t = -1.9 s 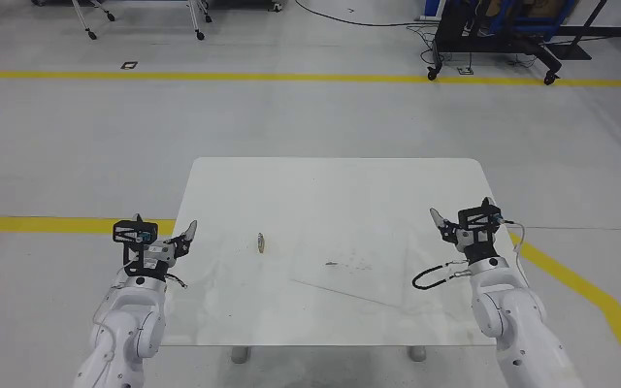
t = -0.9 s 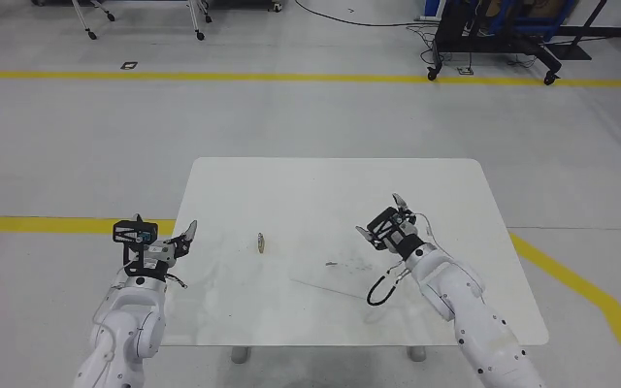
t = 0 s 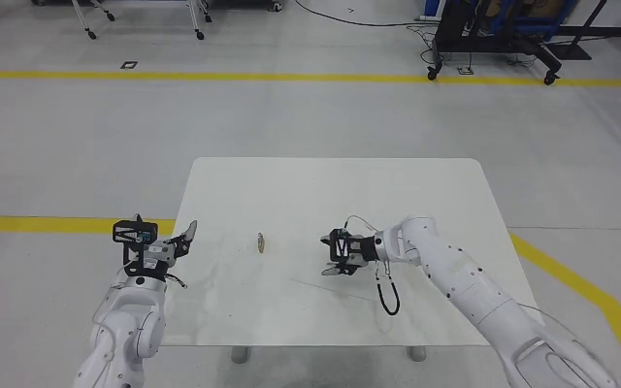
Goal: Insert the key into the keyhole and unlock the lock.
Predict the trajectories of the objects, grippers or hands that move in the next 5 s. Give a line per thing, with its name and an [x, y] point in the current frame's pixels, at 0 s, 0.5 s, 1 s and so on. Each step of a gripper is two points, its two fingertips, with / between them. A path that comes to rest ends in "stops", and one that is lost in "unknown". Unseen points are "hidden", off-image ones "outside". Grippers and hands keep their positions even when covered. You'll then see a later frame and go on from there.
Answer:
small silver key: [331, 264] [331, 264] [331, 263] [330, 244] [337, 233] [340, 228] [335, 218] [325, 213] [311, 220] [306, 223] [305, 226]
robot's left gripper: [140, 217]/[203, 224] [140, 217]/[203, 224] [140, 217]/[203, 224] [140, 217]/[203, 224] [140, 217]/[203, 224] [155, 213]/[214, 222] [247, 226]/[262, 215] [266, 226]/[272, 215] [295, 224]/[299, 222] [301, 231]/[306, 230] [306, 232]/[310, 232]
robot's right gripper: [325, 279]/[324, 240] [327, 277]/[324, 251] [330, 270]/[328, 258] [323, 243]/[323, 242] [342, 233]/[342, 233] [339, 235]/[339, 235] [337, 200]/[337, 200] [328, 213]/[328, 212] [313, 215]/[313, 214] [309, 216]/[309, 216] [306, 222]/[306, 222]

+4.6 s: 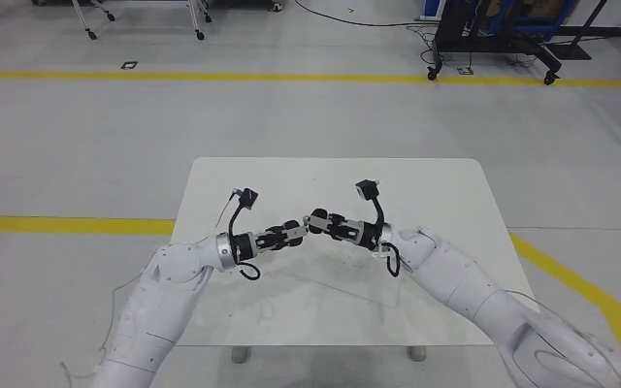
small silver key: [306, 223] [305, 226] [305, 233] [305, 245] [305, 257] [306, 265] [308, 267] [313, 260] [319, 254] [327, 247] [338, 240]
robot's left gripper: [302, 231]/[307, 230] [306, 233]/[310, 232] [309, 234]/[310, 234] [304, 232]/[304, 232] [306, 259]/[306, 259] [309, 275]/[309, 275] [310, 276]/[310, 276] [312, 277]/[312, 277] [307, 272]/[314, 276] [271, 239]/[281, 238] [239, 232]/[270, 241]
robot's right gripper: [308, 219]/[308, 219] [306, 223]/[306, 223] [306, 224]/[306, 224] [307, 228]/[305, 224] [313, 242]/[310, 228] [319, 261]/[314, 247] [310, 264]/[309, 260] [309, 267]/[309, 266] [313, 261]/[313, 261] [340, 236]/[340, 235] [346, 235]/[346, 235]

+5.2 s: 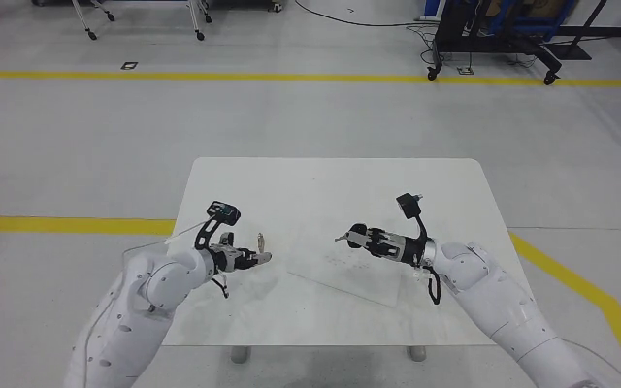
small silver key: [343, 238] [343, 238] [343, 238] [343, 238] [343, 238] [343, 238] [343, 238] [344, 207] [335, 220] [340, 204] [332, 204]
brass padlock: [261, 242] [261, 242] [261, 242] [267, 243] [271, 237] [283, 231] [296, 230] [308, 211] [308, 210] [314, 220] [314, 227]
robot's left gripper: [233, 241]/[274, 258] [246, 241]/[278, 253] [255, 239]/[276, 246] [264, 239]/[265, 240] [269, 234]/[269, 235] [286, 223]/[286, 223] [296, 224]/[296, 223] [309, 207]/[309, 206] [310, 207]/[310, 206] [312, 210]/[312, 210] [320, 223]/[320, 222]
robot's right gripper: [346, 235]/[346, 235] [346, 235]/[346, 235] [346, 235]/[346, 235] [346, 235]/[346, 235] [346, 235]/[346, 235] [346, 235]/[346, 235] [346, 235]/[346, 235] [348, 204]/[348, 204] [339, 217]/[339, 217] [348, 202]/[348, 202] [336, 197]/[336, 197]

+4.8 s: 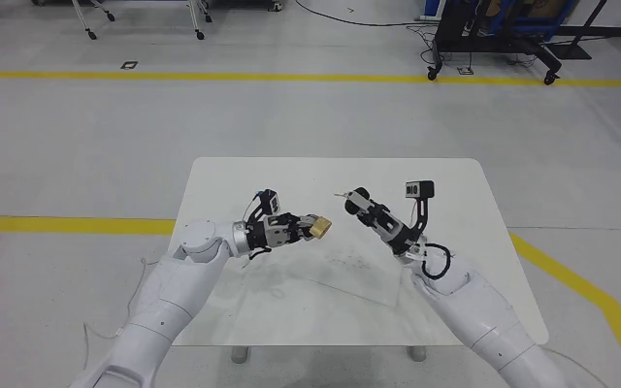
small silver key: [343, 195] [315, 216] [324, 212] [342, 210] [341, 217] [339, 223] [334, 223] [328, 224] stops
brass padlock: [317, 225] [310, 230] [305, 216] [307, 212] [309, 212] stops
robot's left gripper: [319, 220]/[319, 220] [319, 221]/[319, 220] [311, 207]/[311, 206] [312, 205]/[312, 205] [316, 206]/[316, 205] [314, 202]/[314, 202] [309, 198]/[309, 198] [312, 201]/[311, 201] stops
robot's right gripper: [349, 193]/[349, 193] [320, 214]/[320, 214] [329, 210]/[329, 210] [347, 208]/[347, 208] [344, 223]/[344, 223] [344, 220]/[344, 220] [333, 222]/[333, 223] stops

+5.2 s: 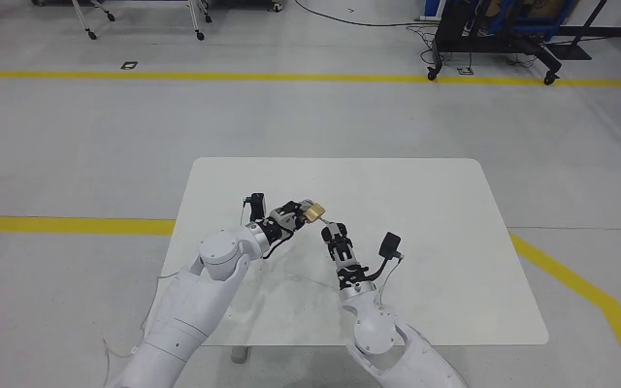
small silver key: [325, 221] [325, 222] [324, 223] [324, 224] [323, 223] [320, 217] [322, 219] [323, 223] [322, 229] [329, 243] [335, 257]
brass padlock: [312, 210] [313, 212] [314, 213] [316, 215] [316, 215] [313, 209] [314, 210] [315, 214] [316, 218] [322, 233] [328, 247]
robot's left gripper: [314, 202]/[314, 202] [316, 204]/[315, 203] [316, 205]/[316, 204] [319, 207]/[319, 206] [318, 206]/[319, 206] [313, 198]/[313, 198] [316, 201]/[316, 201] [317, 203]/[317, 203] [318, 204]/[318, 204] [315, 202]/[315, 202] [327, 237]/[327, 237]
robot's right gripper: [331, 221]/[331, 222] [333, 220]/[333, 220] [328, 222]/[328, 223] [327, 223]/[327, 223] [323, 218]/[326, 229] [323, 215]/[324, 241] [326, 217]/[317, 235] [326, 220]/[324, 224] [321, 225]/[321, 225] [346, 210]/[324, 239] [397, 226]/[367, 251]

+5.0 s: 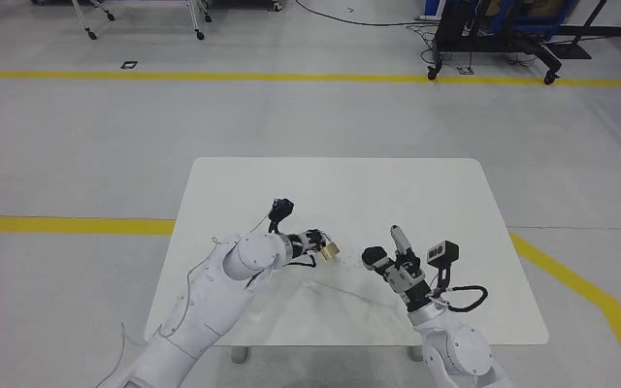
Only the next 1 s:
robot's left gripper: [327, 237]/[327, 237] [319, 243]/[341, 230] [270, 222]/[297, 197]
robot's right gripper: [397, 226]/[367, 251] [397, 226]/[367, 251] [462, 224]/[430, 227]

